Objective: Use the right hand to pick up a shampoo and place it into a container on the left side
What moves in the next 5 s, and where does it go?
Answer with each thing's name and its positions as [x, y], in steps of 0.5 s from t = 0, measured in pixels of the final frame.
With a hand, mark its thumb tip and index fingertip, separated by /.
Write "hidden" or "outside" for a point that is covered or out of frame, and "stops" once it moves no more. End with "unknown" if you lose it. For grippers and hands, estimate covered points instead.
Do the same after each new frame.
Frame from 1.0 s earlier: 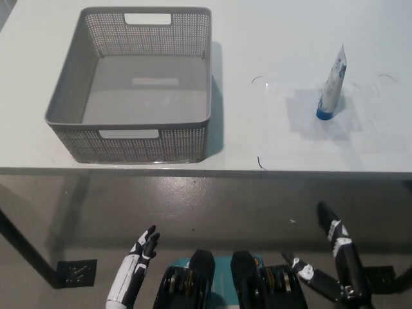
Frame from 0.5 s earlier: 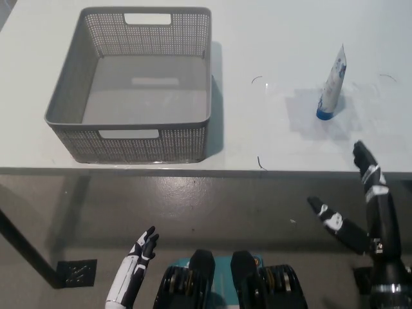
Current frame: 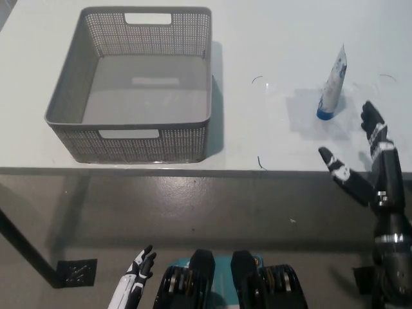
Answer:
white shampoo tube with blue cap: [333, 87] [333, 87] [333, 87] [333, 87] [333, 87] [333, 87] [333, 87] [334, 86] [339, 88] [348, 93] [330, 15]
left robot hand: [149, 262]/[151, 246] [149, 261]/[151, 245] [149, 261]/[151, 245] [148, 261]/[150, 245] [148, 259]/[151, 243] [149, 259]/[151, 242] [150, 256]/[153, 240] [152, 250]/[155, 234] [154, 245]/[157, 228] [155, 239]/[158, 223] [155, 239]/[158, 222]
right robot hand: [320, 149]/[368, 101] [312, 113]/[359, 72] [315, 97]/[361, 61] [315, 89]/[358, 55] [312, 75]/[353, 45] [316, 75]/[355, 50] [318, 80]/[354, 62] [313, 85]/[346, 71] [323, 80]/[340, 70] [333, 79]/[332, 68] [315, 3]/[317, 0]

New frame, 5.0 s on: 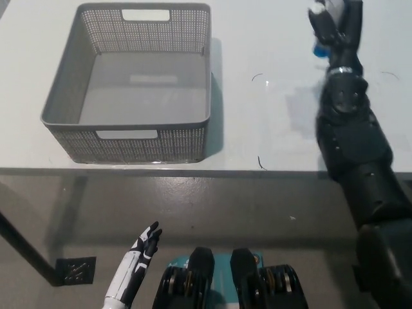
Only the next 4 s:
white shampoo tube with blue cap: [330, 15] [232, 1] [158, 29] [141, 63] [133, 96] [129, 109] stops
left robot hand: [155, 239]/[158, 222] [157, 236]/[160, 220] [161, 235]/[165, 218] [165, 231]/[169, 215] [167, 229]/[171, 212] [167, 227]/[171, 210] [166, 227]/[170, 210] [160, 222]/[163, 205] [153, 219]/[155, 202]
right robot hand: [315, 3]/[317, 0] outside [141, 18]/[136, 7] [127, 35]/[134, 14] [120, 24]/[162, 4] [161, 9]/[225, 0] [253, 73]/[313, 26] [297, 197]/[342, 148] [304, 223]/[341, 185]

